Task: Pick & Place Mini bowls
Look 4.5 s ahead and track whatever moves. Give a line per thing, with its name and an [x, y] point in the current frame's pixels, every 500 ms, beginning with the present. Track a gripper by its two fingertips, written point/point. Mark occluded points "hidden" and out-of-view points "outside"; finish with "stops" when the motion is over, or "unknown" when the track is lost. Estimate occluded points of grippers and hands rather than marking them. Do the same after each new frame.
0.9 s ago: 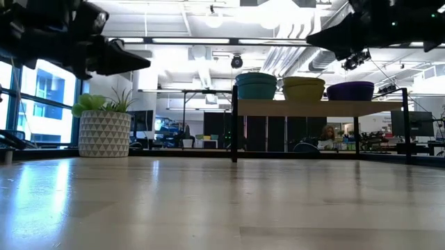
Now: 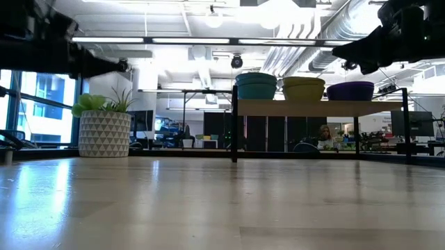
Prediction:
robot's left gripper: [122, 68]/[122, 68] [122, 78]/[122, 78] stops
robot's right gripper: [332, 51]/[332, 51] [332, 67]/[332, 67] [333, 56]/[333, 56] [339, 65]/[339, 65] [338, 70]/[338, 70] stops

